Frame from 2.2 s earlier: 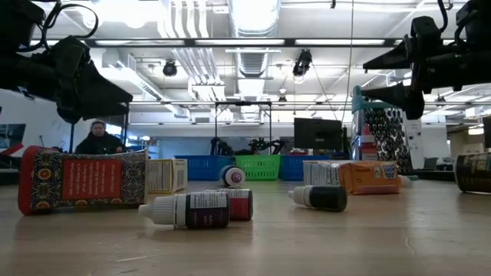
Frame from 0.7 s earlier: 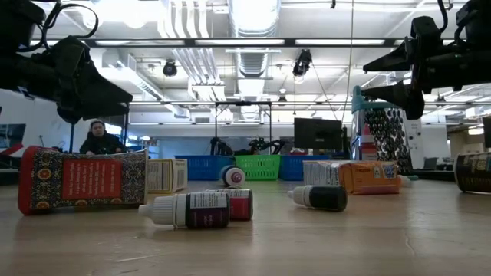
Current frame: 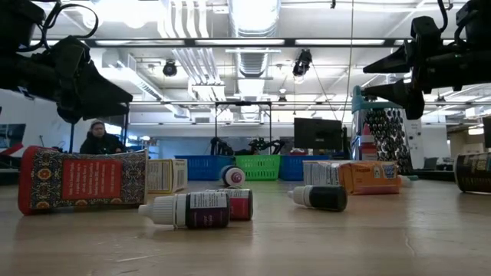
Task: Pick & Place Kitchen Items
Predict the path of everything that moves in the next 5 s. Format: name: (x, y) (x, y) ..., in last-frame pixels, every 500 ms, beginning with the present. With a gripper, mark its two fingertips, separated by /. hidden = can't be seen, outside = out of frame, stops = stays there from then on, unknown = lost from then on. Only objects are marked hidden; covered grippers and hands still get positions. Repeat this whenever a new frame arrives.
robot's right gripper: (362, 73)/(363, 91) (362, 71)/(363, 93) (361, 70)/(364, 96) (366, 36)/(364, 66) (377, 7)/(370, 35) outside/(349, 9) outside/(339, 1) (345, 18)/(343, 32) (342, 44)/(344, 51) (373, 73)/(374, 77) (385, 80)/(390, 83)

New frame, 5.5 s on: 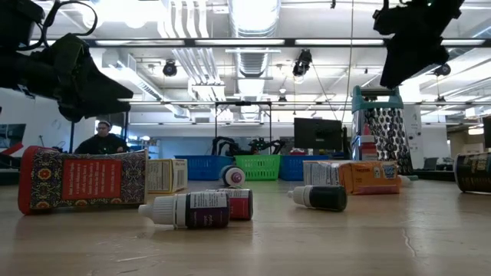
red bottle with pointed cap: (368, 153) (368, 153) (368, 153) (368, 153) (368, 153) (368, 153) (368, 153) (368, 153) (368, 153) (362, 148) (350, 140)
robot's right gripper: (382, 89)/(388, 91) (369, 112)/(380, 112) (361, 123)/(373, 123) (361, 131)/(371, 131) (359, 135)/(368, 135) (360, 137)/(371, 138) (360, 144)/(368, 145) (360, 144)/(368, 145) (360, 144)/(368, 145) (360, 144)/(368, 145) (353, 139)/(361, 140)

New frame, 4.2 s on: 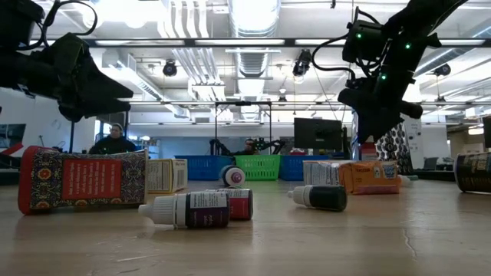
red bottle with pointed cap: (368, 153) (357, 145) (346, 137) (327, 113) (311, 101) (305, 122) (299, 136) (299, 145) (302, 151) stops
robot's right gripper: (361, 144)/(368, 145) (360, 144)/(367, 145) (345, 129)/(352, 131) (320, 92)/(326, 96) (307, 80)/(312, 82) (296, 111)/(301, 111) (290, 124)/(295, 125) (294, 137)/(299, 138) (298, 147)/(303, 147) stops

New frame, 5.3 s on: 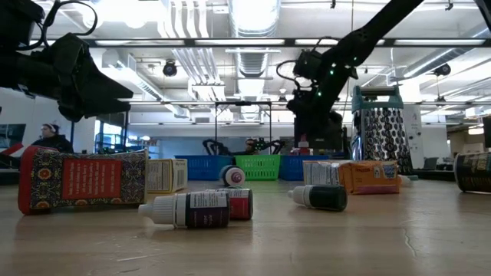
robot's right gripper: (294, 138)/(304, 139) (292, 91)/(297, 94) (311, 39)/(312, 44) (336, 52)/(337, 55) (356, 50)/(357, 57) (372, 77)/(376, 87) (342, 59)/(345, 75) (335, 2)/(333, 37) (336, 9)/(342, 46) (316, 81)/(338, 101) (298, 71)/(311, 86)

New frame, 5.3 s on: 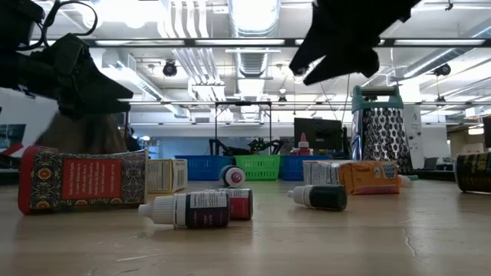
robot's right gripper: (292, 74)/(305, 87) (299, 107)/(327, 116) (320, 125)/(359, 122) (328, 136)/(373, 137) (327, 153)/(373, 155) (327, 161)/(373, 164) (328, 156)/(373, 159) (331, 152)/(376, 155) (334, 161)/(379, 163) (333, 173)/(377, 177) (338, 186)/(381, 190)

